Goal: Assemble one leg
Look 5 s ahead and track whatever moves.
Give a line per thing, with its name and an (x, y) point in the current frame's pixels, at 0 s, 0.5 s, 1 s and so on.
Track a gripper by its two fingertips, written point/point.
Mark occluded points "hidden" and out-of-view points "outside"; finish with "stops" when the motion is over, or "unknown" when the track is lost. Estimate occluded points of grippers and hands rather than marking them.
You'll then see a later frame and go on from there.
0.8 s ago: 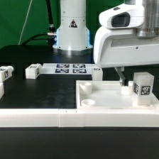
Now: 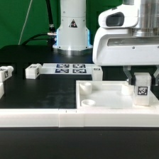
gripper: (135, 84)/(150, 84) (135, 83)/(147, 86) (137, 82)/(144, 87) (134, 80)/(148, 89) (131, 81)/outside (129, 84)/outside (128, 87)/(156, 83) (136, 86)/(148, 84) (135, 84)/(149, 86) (136, 83)/(146, 87) (139, 82)/(144, 87)

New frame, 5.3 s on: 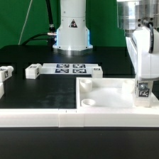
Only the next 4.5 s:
white table leg with tags: (143, 91) (142, 91) (142, 91) (142, 91) (142, 91) (142, 91) (142, 91) (141, 90) (140, 90) (134, 90)
white square tabletop: (114, 96) (113, 98) (113, 98) (113, 98) (113, 98) (113, 98) (113, 98) (112, 97) (112, 97) (109, 95)
gripper: (140, 82)/(142, 87) (134, 80)/(152, 89) (129, 82)/(158, 88) (130, 82)/(157, 88) (132, 81)/(155, 89) (132, 81)/(157, 89) (126, 84)/(158, 85) (127, 86)/(154, 86) (133, 86)/(148, 86) (126, 85)/(140, 87)

